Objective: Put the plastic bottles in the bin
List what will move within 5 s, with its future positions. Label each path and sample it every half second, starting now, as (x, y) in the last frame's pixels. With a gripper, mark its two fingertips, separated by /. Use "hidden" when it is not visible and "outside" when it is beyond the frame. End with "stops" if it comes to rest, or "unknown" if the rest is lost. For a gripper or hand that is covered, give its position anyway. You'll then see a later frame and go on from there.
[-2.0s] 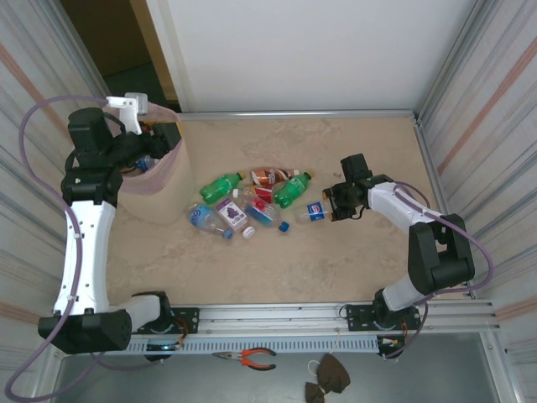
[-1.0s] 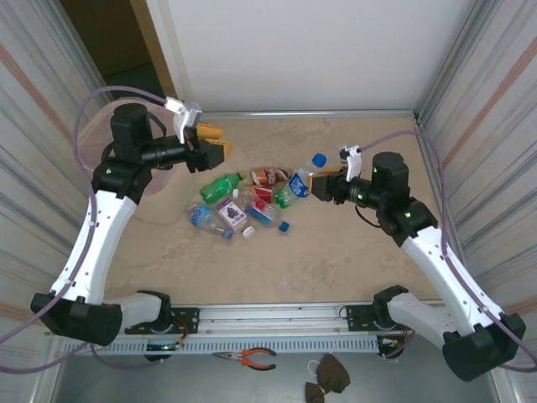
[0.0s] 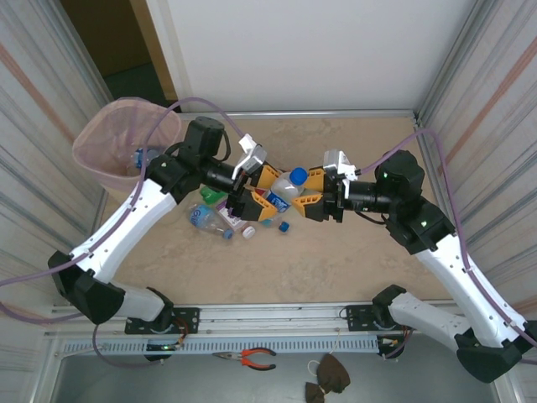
clear Pepsi bottle with blue cap: (280, 196) (276, 194) (273, 193) (249, 184) (193, 165) (137, 146) (126, 151) (128, 158) (134, 160) stops
robot's left gripper: (284, 189)/(275, 212) (286, 193)/(278, 212) (284, 196)/(279, 210) (260, 170)/(262, 184) (160, 125)/(174, 130) (122, 145)/(137, 141) (126, 171)/(140, 166) (136, 180)/(151, 174) (137, 179)/(160, 169) (134, 164)/(158, 153) (131, 152)/(156, 141)
robot's right gripper: (294, 199)/(297, 183) (289, 197)/(291, 183) (288, 196)/(290, 178) (291, 192)/(299, 165) (289, 186)/(300, 160) (290, 184)/(301, 158) (292, 182)/(303, 156) (292, 180)/(303, 154) (293, 180)/(304, 154) (293, 179)/(304, 154) (285, 163)/(301, 150)

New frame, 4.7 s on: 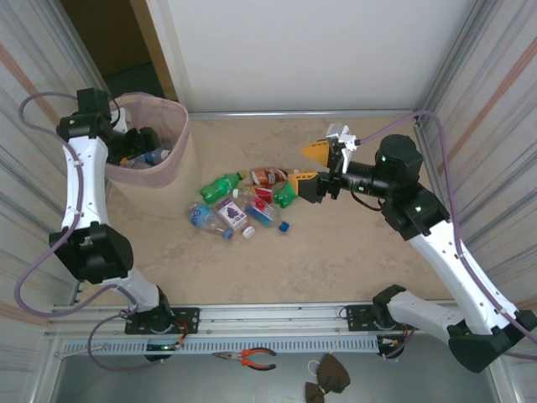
green soda bottle with yellow cap: (292, 190) (292, 190) (292, 190) (292, 190) (292, 190) (292, 190) (295, 183) (300, 175) (304, 166) (297, 166) (290, 167)
robot's left gripper: (131, 157)/(156, 146) (131, 147)/(155, 137) (136, 142)/(160, 134) (146, 144)/(168, 137) (151, 143)/(173, 136) (153, 143)/(175, 136) (155, 139)/(176, 133) (168, 128)/(186, 130) (228, 129)/(241, 144) (279, 145)/(285, 169) (304, 169)/(297, 194)
robot's right gripper: (291, 175)/(303, 151) (286, 152)/(305, 148) (301, 155)/(318, 170) (304, 172)/(319, 186) (303, 168)/(314, 181) (304, 169)/(311, 179) (311, 174)/(315, 181) (321, 156)/(326, 162) (313, 130)/(319, 131) (298, 134)/(302, 128) (291, 142)/(293, 132)

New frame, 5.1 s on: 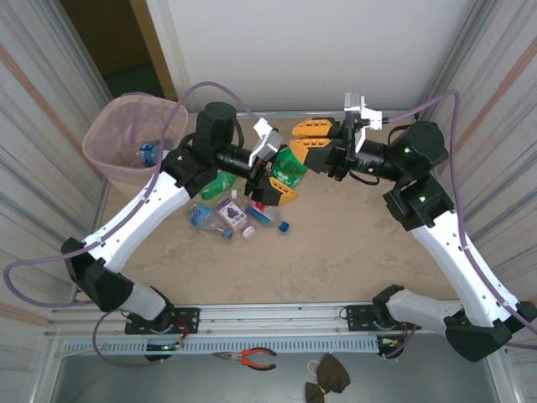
green soda bottle with yellow cap: (289, 167) (287, 171) (286, 173) (272, 156) (185, 116) (126, 124) (123, 137) (126, 148) (130, 146) (133, 145) (127, 144)
robot's left gripper: (305, 173)/(296, 196) (304, 173)/(292, 199) (299, 175)/(291, 196) (281, 155)/(281, 175) (178, 116)/(192, 121) (121, 126)/(139, 127) (118, 140)/(135, 142) (122, 154)/(139, 156) (124, 156)/(145, 159) (128, 150)/(154, 153) (131, 138)/(150, 139)
robot's right gripper: (293, 142)/(295, 131) (291, 147)/(292, 136) (290, 149)/(292, 138) (295, 152)/(304, 125) (296, 150)/(308, 124) (292, 148)/(304, 123) (291, 149)/(303, 125) (290, 149)/(302, 126) stops

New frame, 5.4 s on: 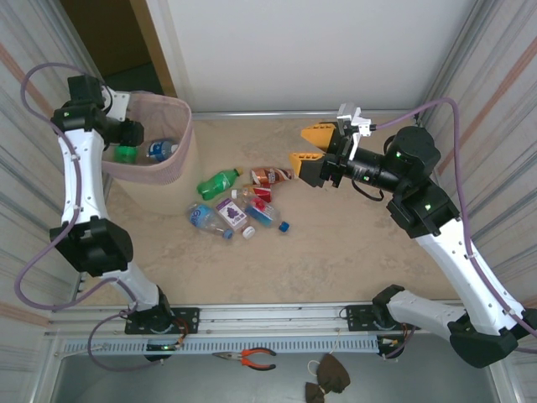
clear bottle with red and blue label: (264, 212) (264, 212) (264, 212) (264, 212) (264, 212) (264, 212) (264, 212) (264, 213) (263, 216) (264, 204) (266, 181)
robot's left gripper: (125, 135)/(140, 136) (132, 143)/(143, 144) (136, 142)/(150, 142) (145, 128)/(159, 129) (164, 143)/(177, 144) (184, 146)/(195, 147) (184, 146)/(196, 148) (184, 146)/(196, 148) (184, 146)/(195, 147) (204, 158)/(218, 159) (232, 163)/(253, 164)
robot's right gripper: (292, 154)/(304, 133) (291, 154)/(303, 133) (290, 155)/(302, 135) (281, 163)/(294, 148) (277, 210)/(288, 198) (282, 232)/(289, 219) (277, 231)/(284, 218) (275, 233)/(281, 222) (277, 233)/(281, 226) (276, 224)/(281, 217) (272, 198)/(278, 191)

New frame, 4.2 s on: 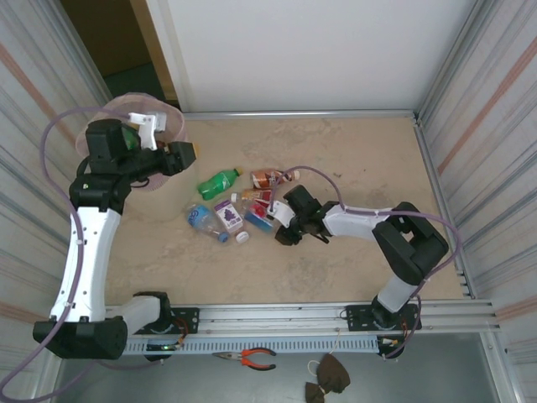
clear bottle with red and blue label: (263, 218) (265, 195) (267, 172) (263, 163) (263, 162) (231, 137) (146, 106) (133, 130) (139, 144) (159, 146) (154, 145)
robot's left gripper: (187, 147)/(198, 148) (215, 161)/(233, 162) (241, 167)/(264, 168) (259, 166)/(277, 165) (262, 164)/(275, 164) (235, 140)/(247, 137) (143, 108)/(155, 102) (122, 128)/(132, 122) (143, 152)/(152, 145) (163, 154)/(173, 149) (160, 154)/(174, 148)
robot's right gripper: (278, 235)/(282, 229) (275, 214)/(280, 207) (272, 193)/(279, 187) (271, 193)/(278, 187) (271, 192)/(278, 185) (273, 191)/(289, 178) (278, 189)/(294, 176) (275, 188)/(291, 175) (270, 190)/(286, 176) stops

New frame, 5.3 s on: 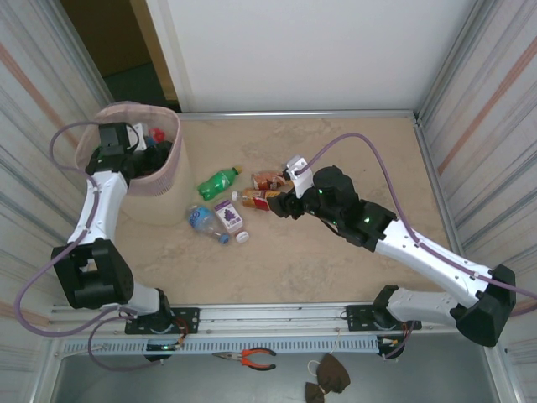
robot's left gripper: (156, 160)/(175, 152) (138, 139)/(159, 131) (159, 140)/(167, 137) (160, 148)/(167, 144) (154, 114)/(165, 112) (203, 118)/(218, 127) (230, 146)/(241, 158) (220, 163)/(234, 178) (216, 172)/(230, 187) (217, 180)/(229, 192) (220, 171)/(232, 182)
robot's right gripper: (268, 193)/(284, 179) (269, 191)/(285, 177) (267, 192)/(283, 178) (267, 191)/(283, 176) (268, 189)/(285, 175) (276, 186)/(293, 172) (287, 181)/(306, 167) stops

